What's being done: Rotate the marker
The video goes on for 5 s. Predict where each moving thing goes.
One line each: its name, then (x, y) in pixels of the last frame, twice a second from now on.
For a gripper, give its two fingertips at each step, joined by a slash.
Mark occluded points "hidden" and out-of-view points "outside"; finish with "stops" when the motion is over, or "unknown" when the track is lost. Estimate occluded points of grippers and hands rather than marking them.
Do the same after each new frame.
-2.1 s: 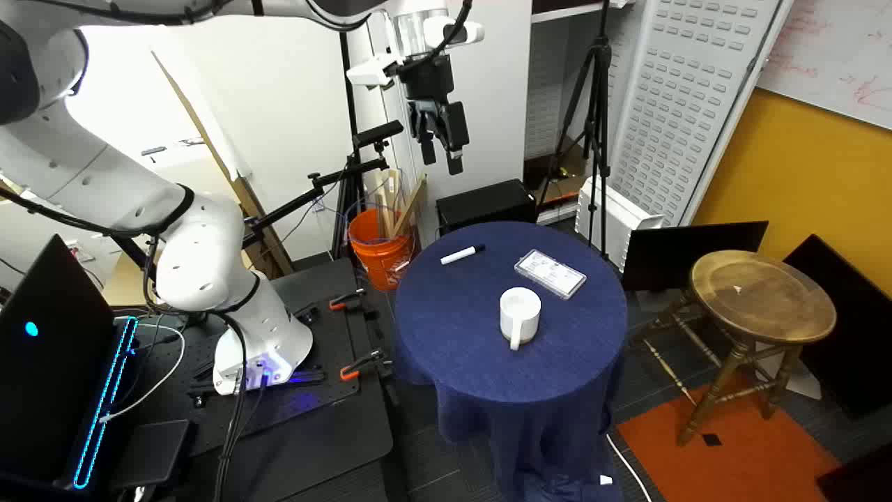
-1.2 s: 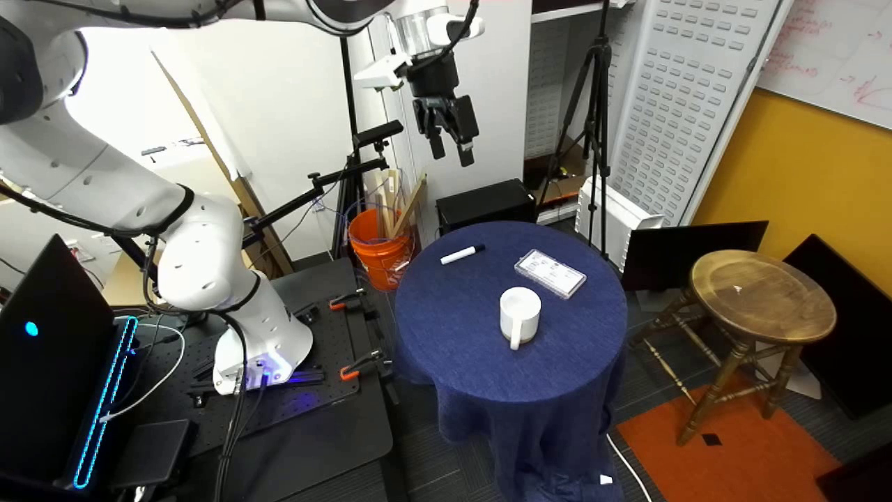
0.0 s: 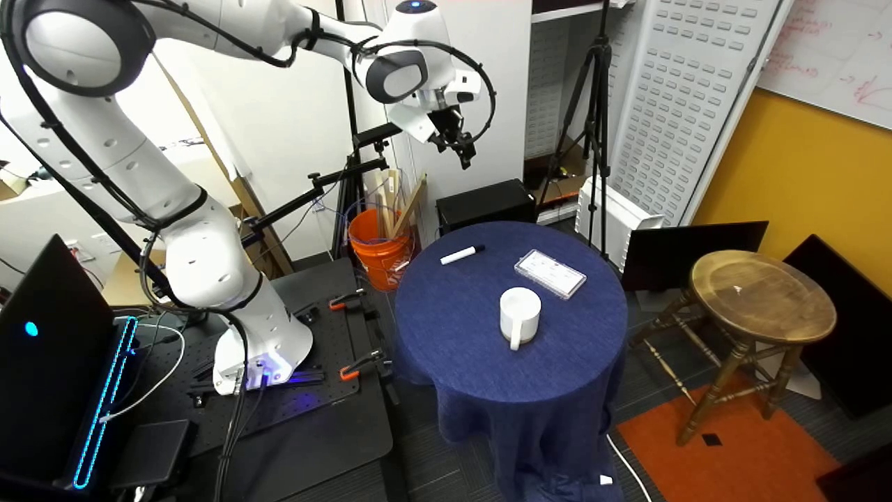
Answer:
gripper: (467, 166)/(445, 151) (467, 171)/(444, 157) (475, 177)/(453, 162) (473, 203)/(456, 185) (469, 220)/(454, 200) (469, 224)/(455, 205) (466, 238)/(452, 219) (469, 251)/(456, 231) (472, 257)/(460, 238) (474, 259)/(463, 241) (472, 258)/(466, 248)

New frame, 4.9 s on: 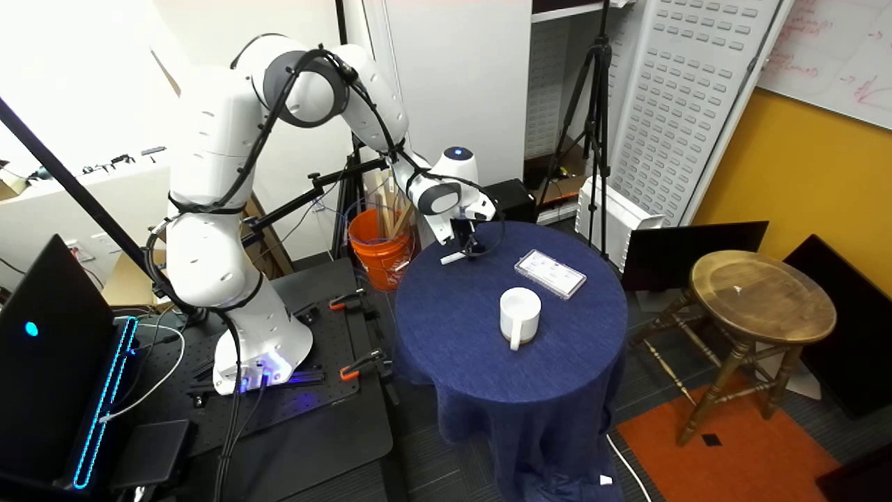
gripper: (473, 259)/(465, 247) (471, 255)/(468, 251) (473, 255)/(470, 251) (475, 247)/(471, 243) (464, 246)/(459, 243) (466, 252)/(461, 250) (474, 247)/(467, 247) (474, 247)/(467, 248) (473, 244)/(467, 246) (474, 241)/(465, 244) (481, 236)/(458, 243)

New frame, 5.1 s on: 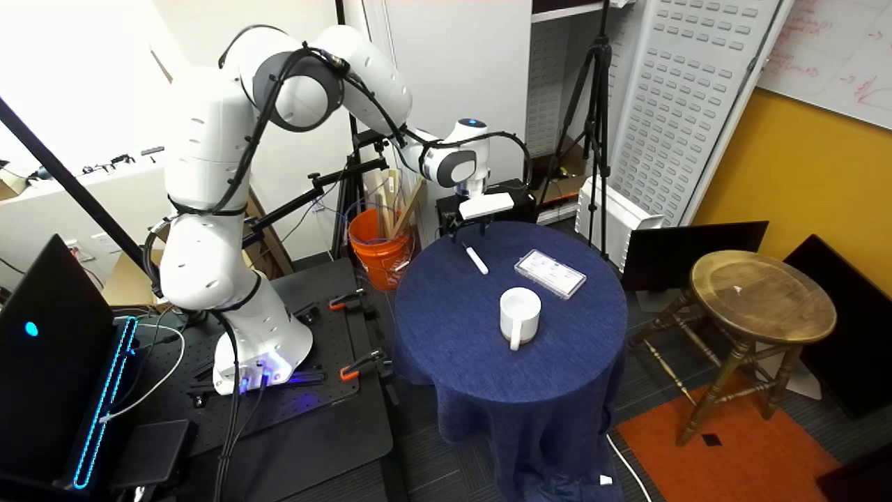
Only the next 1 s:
gripper: (481, 235)/(456, 243) (477, 228)/(449, 229) (479, 221)/(451, 216)

